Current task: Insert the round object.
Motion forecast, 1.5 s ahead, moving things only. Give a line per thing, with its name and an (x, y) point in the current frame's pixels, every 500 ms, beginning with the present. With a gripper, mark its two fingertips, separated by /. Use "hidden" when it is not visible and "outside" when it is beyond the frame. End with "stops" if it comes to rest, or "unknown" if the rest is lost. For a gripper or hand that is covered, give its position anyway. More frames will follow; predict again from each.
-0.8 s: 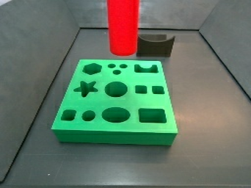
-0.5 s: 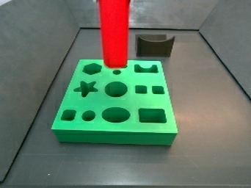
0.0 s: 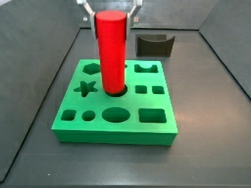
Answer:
red cylinder: (113, 54) (115, 58) (114, 72) (113, 83)
green shape-sorting block: (116, 100) (116, 100) (115, 103) (114, 105)
robot gripper: (96, 39)/(127, 40) (98, 44)/(130, 45) (98, 60)/(129, 61) (98, 73)/(128, 74)

